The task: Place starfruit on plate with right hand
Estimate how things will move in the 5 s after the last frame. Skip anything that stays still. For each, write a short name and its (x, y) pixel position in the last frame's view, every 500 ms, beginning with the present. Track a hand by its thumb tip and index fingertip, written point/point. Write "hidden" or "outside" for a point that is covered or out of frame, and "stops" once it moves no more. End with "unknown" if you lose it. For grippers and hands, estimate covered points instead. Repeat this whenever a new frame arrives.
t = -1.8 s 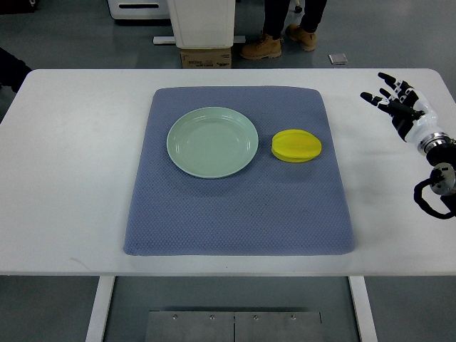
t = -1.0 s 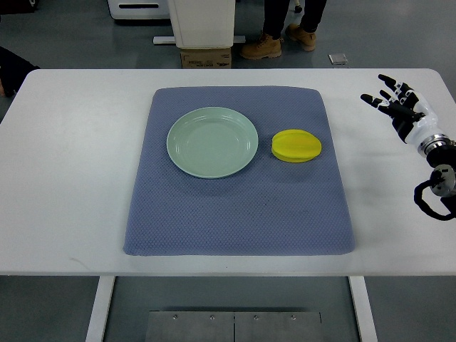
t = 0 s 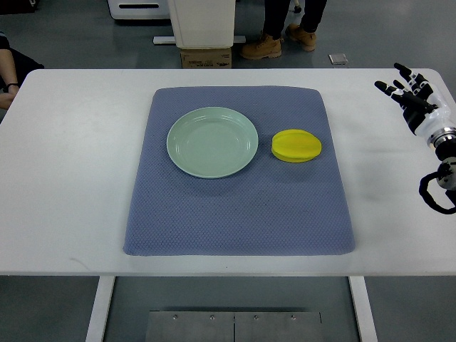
yellow starfruit: (296, 146) (296, 146) (296, 146) (296, 146) (296, 146) (296, 146) (296, 146) (296, 146) (296, 146) (297, 146) (298, 136)
black and white robot hand: (375, 83)/(395, 64) (378, 86)/(397, 68) (368, 93)/(384, 65) (350, 112)/(359, 75) (325, 143)/(323, 101) (310, 159)/(303, 117) (302, 160)/(295, 120) (294, 162)/(286, 123) (288, 164)/(280, 128) (287, 160)/(279, 131) (286, 148)/(280, 120)

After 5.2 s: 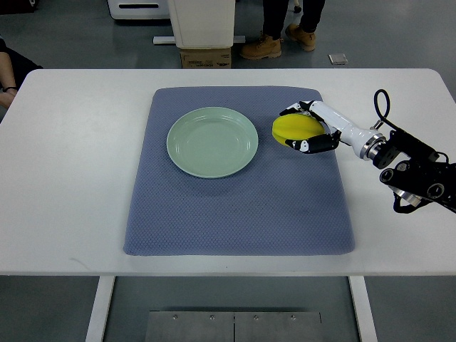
yellow starfruit: (298, 130) (313, 93) (280, 95) (220, 109) (215, 123) (228, 136) (234, 142) stops
black and white robot hand: (286, 142)/(280, 114) (300, 104)/(295, 74) (268, 107)/(262, 76) (209, 122)/(199, 91) (203, 135)/(195, 105) (217, 147)/(210, 119) (226, 157)/(218, 124) (236, 152)/(228, 111) (261, 124)/(259, 82) (318, 96)/(329, 59) (355, 84)/(374, 57)

